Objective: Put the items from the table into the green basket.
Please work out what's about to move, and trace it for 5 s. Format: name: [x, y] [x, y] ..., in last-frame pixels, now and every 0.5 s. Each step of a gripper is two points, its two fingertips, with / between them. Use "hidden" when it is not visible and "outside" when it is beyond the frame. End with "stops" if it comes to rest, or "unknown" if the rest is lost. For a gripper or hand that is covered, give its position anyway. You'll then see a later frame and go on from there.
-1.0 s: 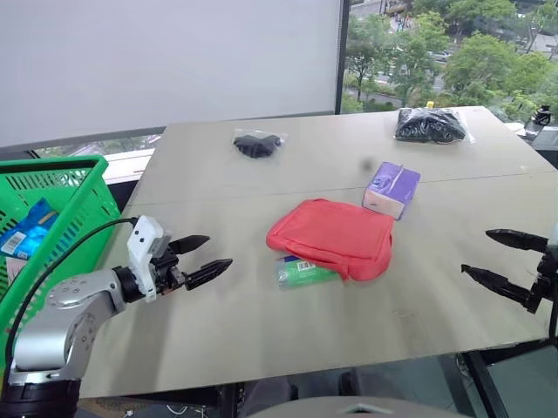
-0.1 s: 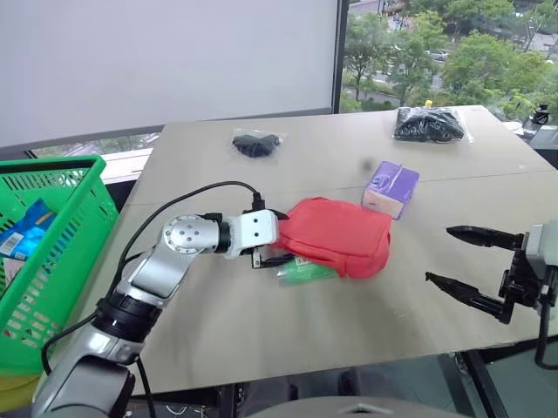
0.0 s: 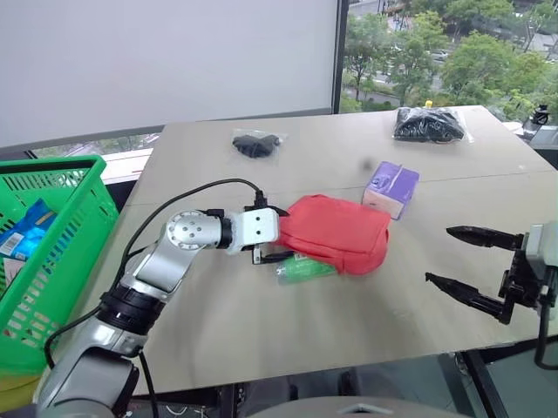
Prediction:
red fabric pouch: [331, 233] [336, 231] [214, 140] [220, 187] [219, 197] [212, 199] [222, 197] [261, 183] [264, 183] [228, 193] [194, 207]
green plastic-wrapped roll: [314, 263] [315, 265] [318, 264] [318, 264] [309, 250] [294, 226] [219, 165] [35, 120] hidden hidden hidden
purple tissue pack: [391, 190] [391, 190] [391, 190] [391, 190] [388, 189] [381, 187] [391, 190] [433, 206] [439, 207] [399, 191] [365, 185]
small black item in clear bag: [258, 145] [258, 145] [255, 142] [255, 141] [252, 142] [244, 144] [255, 141] [299, 133] [303, 134] [263, 140] [226, 147]
left gripper: [301, 219]/[304, 252] [312, 226]/[314, 235] [186, 142]/[190, 148] [210, 207]/[225, 226] [247, 221]/[259, 246] [264, 215]/[279, 237] [216, 171]/[236, 185] [45, 131]/[71, 144] [57, 118]/[118, 111] [319, 174]/[344, 193] [364, 172]/[390, 185]
right gripper: [446, 230]/[425, 274] [447, 229]/[425, 274] [439, 228]/[420, 272] [436, 236]/[419, 280] [433, 229]/[414, 273] [427, 215]/[407, 261] [396, 173]/[374, 222] [342, 142]/[325, 199] [361, 142]/[342, 195] [469, 183]/[436, 213] [487, 193]/[447, 218]

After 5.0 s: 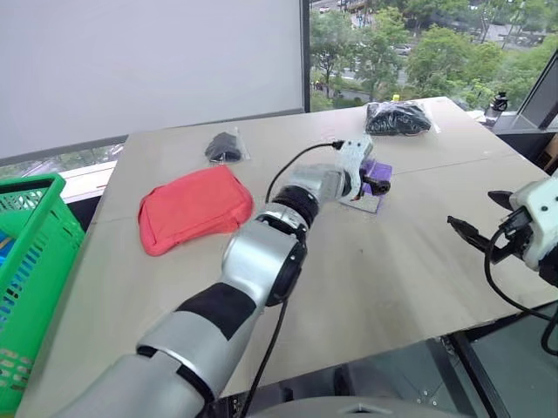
red fabric pouch: [194, 207] [181, 214] [184, 213] [204, 204] [221, 197] [201, 206] [194, 209] [227, 194] [269, 185] [284, 181] [260, 185]
purple tissue pack: [365, 185] [358, 185] [356, 189] [373, 192] [391, 196] [376, 192] [369, 173] [200, 88] [28, 122] [73, 242] [22, 269]
small black item in clear bag: [226, 147] [213, 151] [215, 150] [236, 145] [255, 140] [232, 146] [225, 148] [261, 139] [307, 137] [325, 135] [298, 136]
left gripper: [364, 172]/[390, 185] [353, 178]/[371, 193] [363, 187]/[362, 211] [317, 191]/[296, 214] [368, 172]/[388, 179] [360, 191]/[376, 202] [350, 177]/[361, 185] [186, 111]/[206, 120] [24, 138]/[54, 148] [13, 144]/[73, 145] [256, 148]/[285, 170]
right gripper: [487, 193]/[447, 218] [485, 199]/[445, 222] [473, 195]/[435, 218] [444, 188]/[410, 215] [440, 196]/[411, 226] [443, 204]/[412, 234] [439, 199]/[408, 229] [386, 151]/[362, 192] [329, 134]/[321, 193] [326, 133]/[318, 193] [429, 176]/[402, 204]

